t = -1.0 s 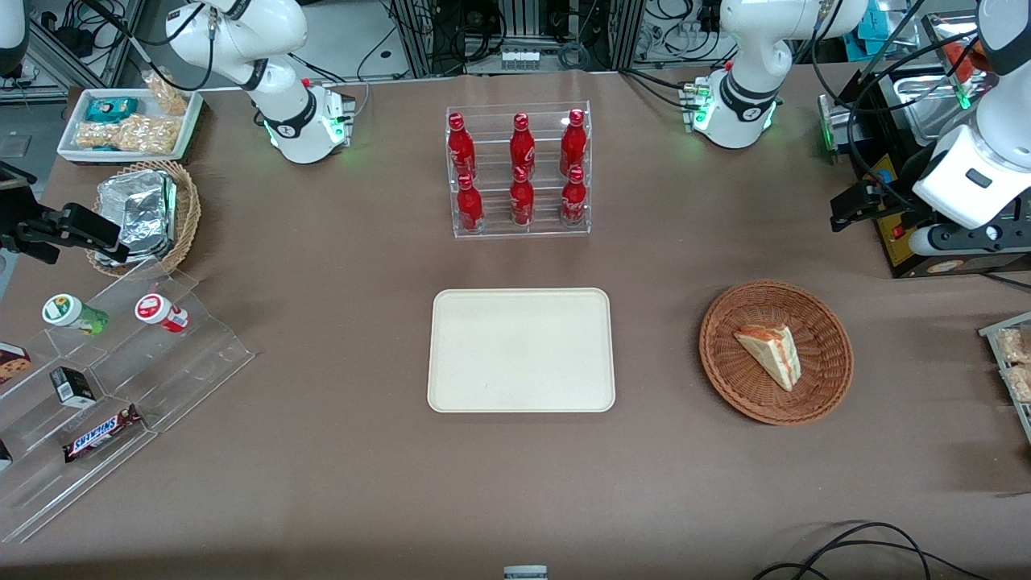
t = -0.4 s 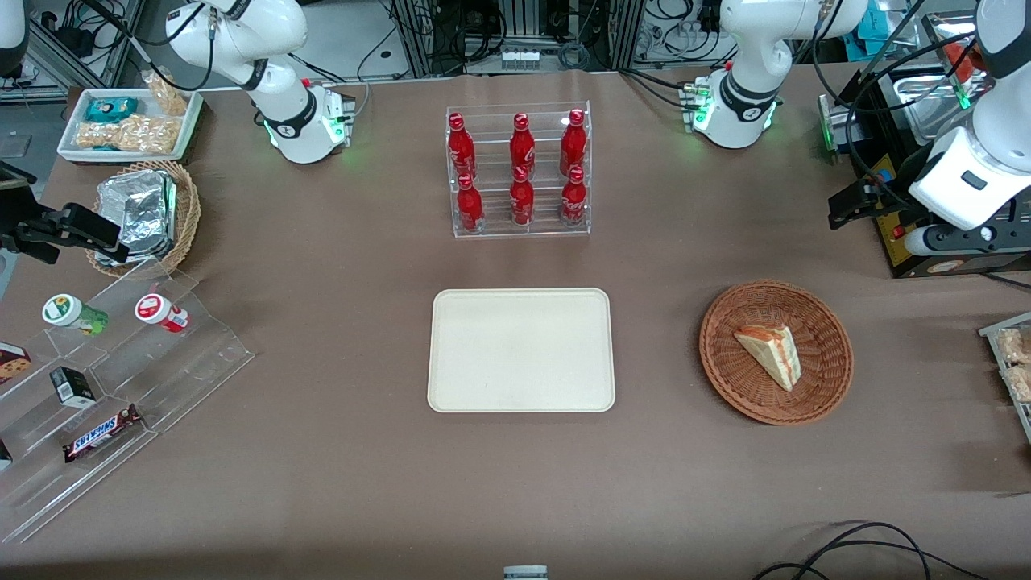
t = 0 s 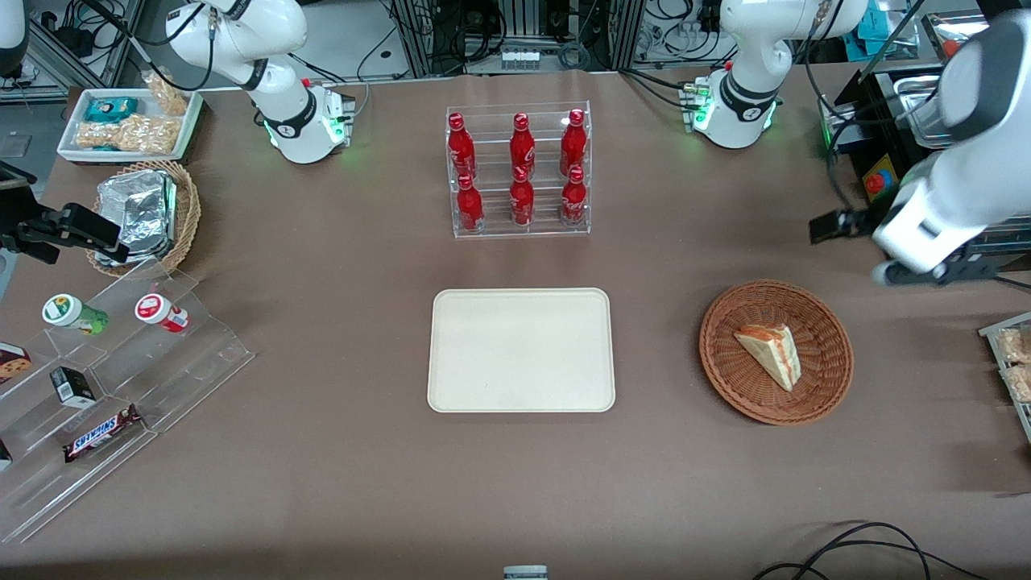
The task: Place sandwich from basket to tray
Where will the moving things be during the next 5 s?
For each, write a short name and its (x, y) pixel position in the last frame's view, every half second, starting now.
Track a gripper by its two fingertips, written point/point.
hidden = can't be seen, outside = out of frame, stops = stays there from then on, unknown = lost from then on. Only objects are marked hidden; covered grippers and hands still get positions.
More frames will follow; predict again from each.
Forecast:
triangular sandwich: (772, 353) (772, 353) (772, 353) (772, 353) (775, 327) (648, 353) (540, 350) (515, 348) stops
gripper: (815, 239)/(874, 235) (774, 310)/(822, 303) (768, 346)/(797, 315) (758, 359)/(776, 335) (768, 319)/(779, 309) (646, 331)/(653, 329) (540, 329)/(547, 329) (515, 330)/(523, 329) (504, 320)/(541, 314) (585, 288)/(637, 271) (711, 280)/(766, 268)

